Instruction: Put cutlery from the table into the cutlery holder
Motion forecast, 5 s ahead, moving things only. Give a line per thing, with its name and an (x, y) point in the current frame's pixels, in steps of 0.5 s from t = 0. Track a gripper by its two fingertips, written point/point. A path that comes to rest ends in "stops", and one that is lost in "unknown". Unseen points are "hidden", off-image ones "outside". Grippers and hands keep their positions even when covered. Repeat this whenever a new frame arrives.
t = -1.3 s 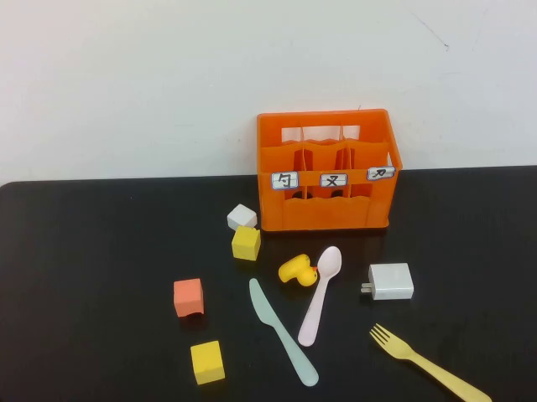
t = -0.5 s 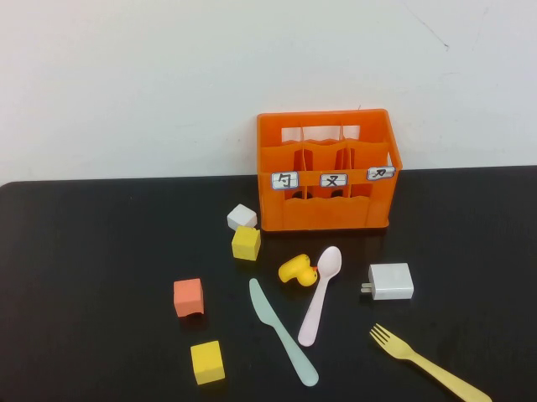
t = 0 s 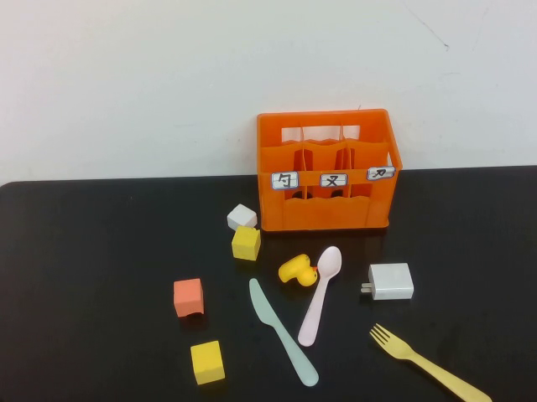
robot's left gripper: outside outside outside outside outside outside outside (51, 365)/(51, 365) (77, 376)/(77, 376) (74, 361)/(74, 361) (74, 353)/(74, 353)
robot's right gripper: outside outside outside outside outside outside outside outside (469, 351)/(469, 351) (423, 370)/(424, 354) (405, 377)/(410, 341)

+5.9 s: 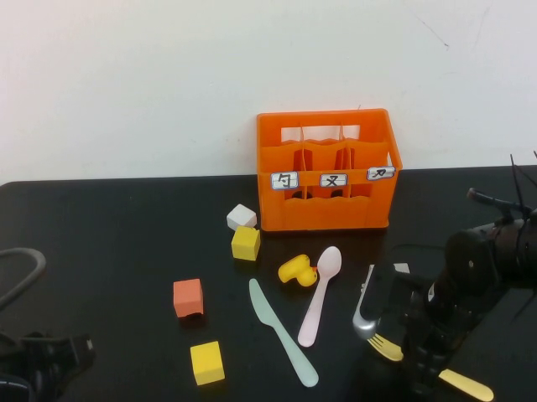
yellow fork: (429, 367) (397, 318) (345, 157) (355, 78) (343, 84) (339, 86) (336, 91) (331, 100) (316, 115) (325, 148) (342, 178)
robot's left gripper: (78, 349)/(78, 349) (81, 347)/(81, 347) (85, 345)/(85, 345) (88, 345)/(88, 345) (88, 345)/(88, 345) (88, 345)/(88, 344) (88, 345)/(88, 344) (89, 346)/(89, 346) (90, 347)/(90, 347) (90, 347)/(90, 347) (83, 325)/(83, 325)
robot's right gripper: (410, 369)/(412, 359) (382, 326)/(385, 319) (334, 128)/(340, 123) (356, 69)/(363, 67) (342, 72)/(346, 71) (339, 78)/(343, 77) (339, 78)/(343, 77) (333, 91)/(336, 90) (315, 107)/(318, 105) (303, 125)/(326, 113) (341, 77)/(342, 76)

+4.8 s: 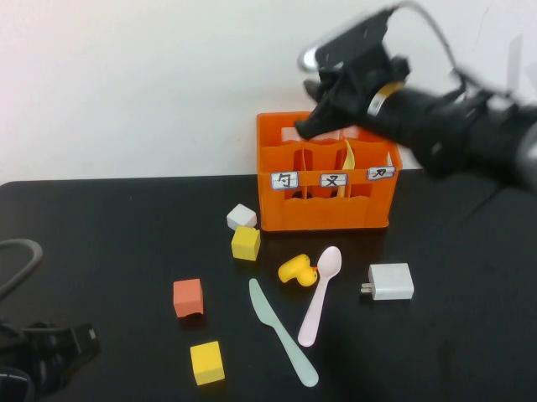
yellow fork: (344, 175) (331, 181) (316, 183) stops
pale green knife: (283, 332) (283, 332) (283, 332) (283, 332) (283, 332) (283, 332) (265, 343) (256, 349) (263, 348) (261, 325) (266, 199)
robot's left gripper: (86, 338)/(86, 338) (116, 304)/(116, 304) (188, 280)/(188, 280) (239, 356)/(239, 356) (266, 350)/(289, 343) (267, 343)/(297, 333) (244, 342)/(275, 337) (244, 364)/(275, 359) (258, 362)/(266, 363) (256, 336)/(265, 336) (259, 211)/(268, 211)
robot's right gripper: (314, 86)/(327, 78) (387, 138)/(387, 137) (460, 277)/(460, 277) outside outside outside outside outside outside outside outside

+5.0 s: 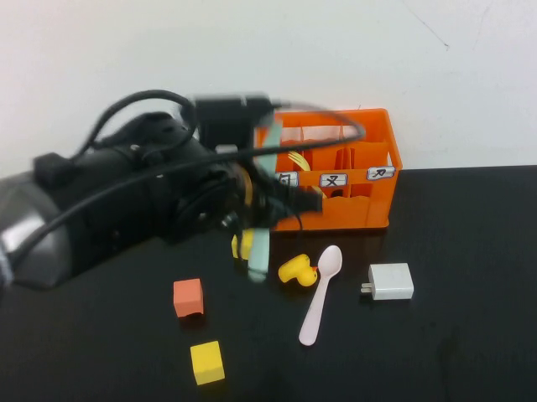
pale green knife: (266, 199) (355, 106) (400, 89) (404, 82) (374, 68) (388, 86) (397, 85) (394, 91) (388, 105) (383, 159) (382, 180)
robot's left gripper: (259, 211)/(268, 211) (344, 121)/(353, 122) (391, 103)/(399, 104) (397, 96)/(404, 99) (369, 79)/(376, 79) (378, 96)/(385, 98) (385, 97)/(392, 99) (387, 99)/(393, 101) (378, 106)/(387, 109) (359, 91)/(374, 95) (286, 35)/(286, 35)

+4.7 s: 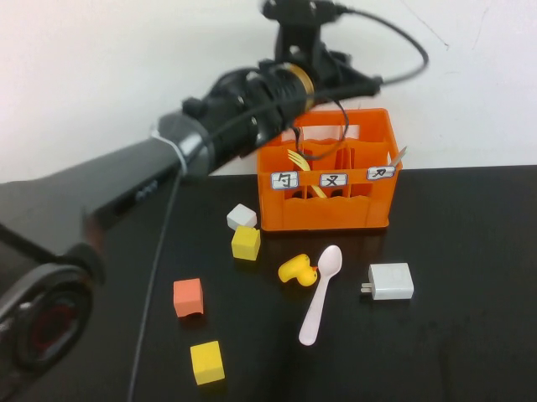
pink spoon: (320, 296) (320, 296) (320, 296) (320, 296) (320, 296) (320, 296) (324, 296) (319, 312) (296, 227) (274, 143) (251, 59)
robot's left gripper: (340, 63)/(342, 64) (265, 63)/(265, 63) (310, 188)/(310, 188) (290, 274)/(290, 274) (289, 290)/(308, 291) (303, 297)/(330, 300) (315, 303)/(337, 311) (314, 313)/(322, 316) (317, 257)/(327, 260) (248, 101)/(257, 99) (245, 68)/(253, 67)

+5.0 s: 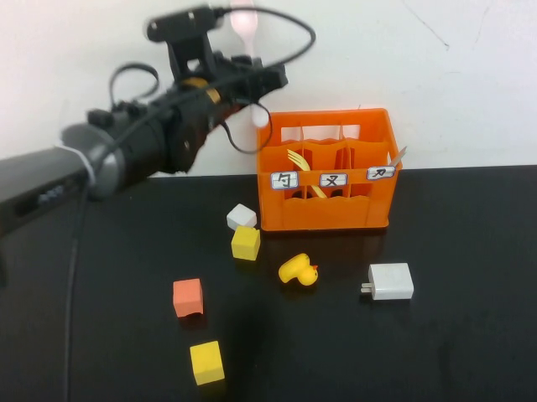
pink spoon: (251, 59) (266, 114) (280, 170) stops
robot's left gripper: (245, 68)/(253, 67) (258, 110)/(260, 110) (266, 107)/(273, 107) (211, 30)/(211, 30) (88, 124)/(88, 124) (15, 272)/(16, 272) (16, 313)/(16, 313) (20, 329)/(20, 329) (13, 333)/(13, 333) outside outside

